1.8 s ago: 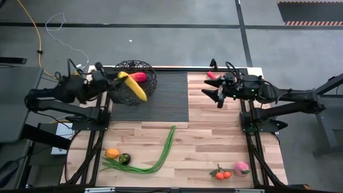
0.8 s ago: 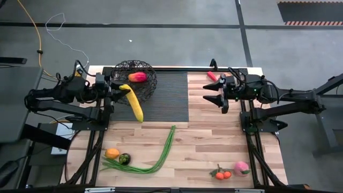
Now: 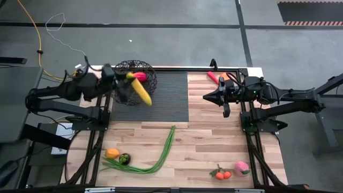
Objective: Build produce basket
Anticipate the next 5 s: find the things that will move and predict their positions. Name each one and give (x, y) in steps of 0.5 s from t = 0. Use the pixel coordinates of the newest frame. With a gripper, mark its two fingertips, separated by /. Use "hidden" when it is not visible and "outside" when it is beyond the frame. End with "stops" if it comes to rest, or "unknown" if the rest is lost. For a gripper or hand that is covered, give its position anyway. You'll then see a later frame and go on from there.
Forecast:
yellow banana: (140, 90) (129, 81) (123, 85) (121, 84) (121, 84) (124, 85) stops
robot's left gripper: (133, 72)/(136, 75) (125, 64)/(129, 66) (124, 72)/(127, 74) (124, 73)/(126, 75) (124, 72)/(126, 75) (123, 70)/(127, 75) (131, 61)/(137, 66) (146, 58)/(149, 63) (145, 86)/(146, 95) (146, 88)/(146, 98) (145, 94)/(145, 94)

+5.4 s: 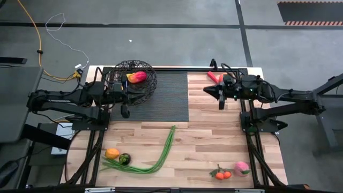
red chili pepper: (215, 79) (215, 79) (215, 79) (215, 80) (214, 80) (212, 82) (209, 79) (206, 89) (205, 96) (201, 96) (184, 95)
robot's left gripper: (145, 94)/(145, 95) (145, 94)/(145, 94) (145, 92)/(145, 92) (145, 90)/(145, 90) (145, 90)/(145, 90) (145, 90)/(145, 90) (145, 91)/(145, 91) (145, 91)/(145, 91) (145, 92)/(145, 92) (149, 91)/(149, 94) (170, 90)/(172, 101)
robot's right gripper: (203, 89)/(203, 88) (208, 82)/(216, 78) (208, 77)/(217, 73) (207, 79)/(215, 75) (208, 80)/(214, 78) (208, 80)/(211, 79) (204, 71)/(206, 70) (204, 86)/(204, 84) (202, 96)/(202, 93) (198, 95)/(198, 92) (181, 95)/(181, 91)

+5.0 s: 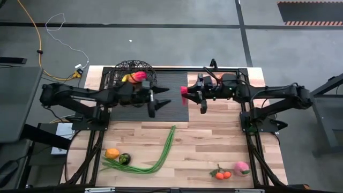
red chili pepper: (184, 95) (176, 96) (176, 95) (175, 94) (167, 91) (142, 88) (126, 87) (127, 87) (127, 87) (127, 87) (125, 73)
robot's left gripper: (170, 90)/(172, 101) (180, 91)/(182, 103) (181, 97)/(181, 98) (181, 96)/(181, 98) (172, 91)/(172, 93) (145, 89)/(145, 91) (134, 88)/(134, 89) (134, 89)/(134, 90) (134, 89)/(134, 90) (134, 89)/(135, 90) (130, 73)/(131, 74)
robot's right gripper: (181, 95)/(181, 91) (173, 97)/(173, 94) (173, 96)/(173, 93) (174, 97)/(173, 91) (189, 97)/(188, 88) (204, 96)/(205, 87) (208, 96)/(207, 88) (208, 97)/(207, 89) (208, 99)/(207, 91) (208, 100)/(208, 100) (208, 100)/(208, 100)

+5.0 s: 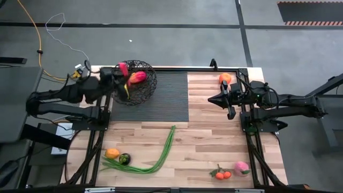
red chili pepper: (125, 73) (126, 75) (126, 76) (124, 78) (122, 80) stops
robot's left gripper: (130, 73)/(131, 74) (130, 77)/(131, 77) (125, 78)/(127, 78) (124, 78)/(126, 79) (122, 78)/(128, 79) (133, 68)/(140, 69) (146, 85)/(146, 91) (144, 97)/(144, 99) (140, 95)/(140, 95) stops
robot's right gripper: (208, 100)/(208, 100) (207, 100)/(207, 100) (207, 101)/(207, 101) (207, 101)/(207, 101) (207, 101)/(207, 101) (207, 101)/(207, 101) (207, 101)/(207, 101) (207, 101)/(207, 101) (208, 90)/(208, 89) (206, 80)/(215, 73) (219, 75)/(230, 71)

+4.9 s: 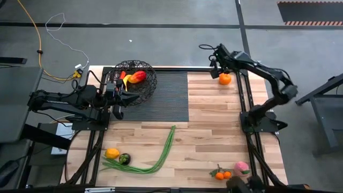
large orange: (225, 79) (227, 80) (227, 81) (227, 82) (226, 82) (222, 78) (205, 87) (196, 96) (197, 96) (195, 97) (186, 97)
robot's left gripper: (140, 96)/(140, 96) (140, 95)/(140, 95) (140, 95)/(140, 95) (140, 96)/(140, 96) (140, 97)/(140, 97) (140, 96)/(140, 96) (140, 96)/(140, 96) (140, 92)/(140, 96) (140, 89)/(140, 98) (146, 88)/(148, 101) (164, 90)/(166, 105)
robot's right gripper: (216, 74)/(228, 69) (219, 78)/(231, 77) (221, 81)/(233, 79) (221, 83)/(233, 82) (219, 83)/(231, 82) (220, 79)/(230, 77) (198, 89)/(203, 84) (194, 101)/(196, 90) (195, 102)/(196, 90) (194, 102)/(195, 92) (182, 100)/(183, 94)

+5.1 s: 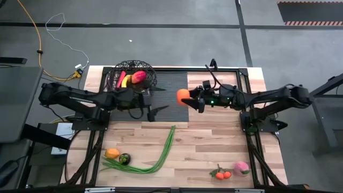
large orange: (183, 97) (182, 98) (182, 100) (180, 102) (180, 104) (180, 104) (180, 102) (178, 101) (169, 99) (155, 96) (141, 93)
robot's left gripper: (167, 91)/(169, 106) (175, 93)/(177, 107) (177, 92)/(180, 107) (177, 91)/(180, 105) (178, 94)/(180, 108) (178, 95)/(180, 108) (178, 95)/(180, 108) (178, 95)/(180, 109) (158, 83)/(161, 95) (136, 79)/(138, 89) (137, 86)/(137, 97)
robot's right gripper: (181, 99)/(182, 93) (180, 99)/(180, 94) (180, 103)/(180, 98) (177, 109)/(177, 104) (178, 111)/(177, 106) (177, 109)/(177, 104) (177, 105)/(177, 102) (180, 104)/(180, 100) (193, 94)/(195, 87) (199, 100)/(201, 89) (200, 107)/(200, 91)

